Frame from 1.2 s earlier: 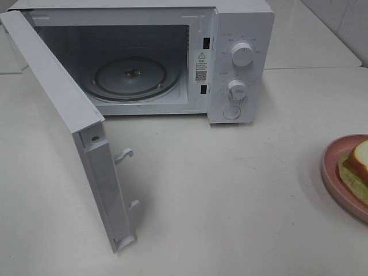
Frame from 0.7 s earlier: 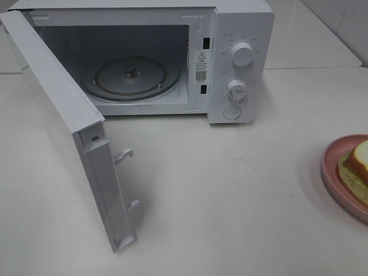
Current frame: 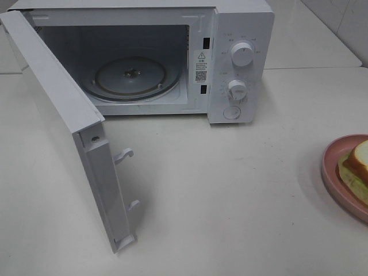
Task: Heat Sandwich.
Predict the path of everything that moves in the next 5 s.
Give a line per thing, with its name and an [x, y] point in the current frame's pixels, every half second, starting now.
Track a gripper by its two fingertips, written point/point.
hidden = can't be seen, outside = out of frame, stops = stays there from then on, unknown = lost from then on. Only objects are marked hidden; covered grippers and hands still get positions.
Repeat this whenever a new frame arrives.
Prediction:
white microwave door: [64, 120] [64, 120] [64, 120] [64, 120] [64, 120] [96, 103] [110, 88] [117, 75] [117, 70] stops
black robot gripper: outside outside outside outside [12, 88]/[25, 119] [64, 87]/[74, 120] [107, 77]/[119, 107] [145, 64]/[161, 90] [176, 56]/[192, 82] [189, 57]/[205, 82] [178, 84]/[187, 104]

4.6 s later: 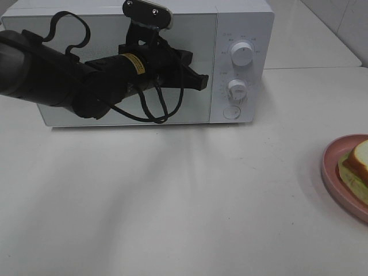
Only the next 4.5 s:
black robot gripper: [191, 57]/[207, 82] [174, 91]/[182, 109] [151, 130]/[151, 154] outside outside outside outside outside outside outside

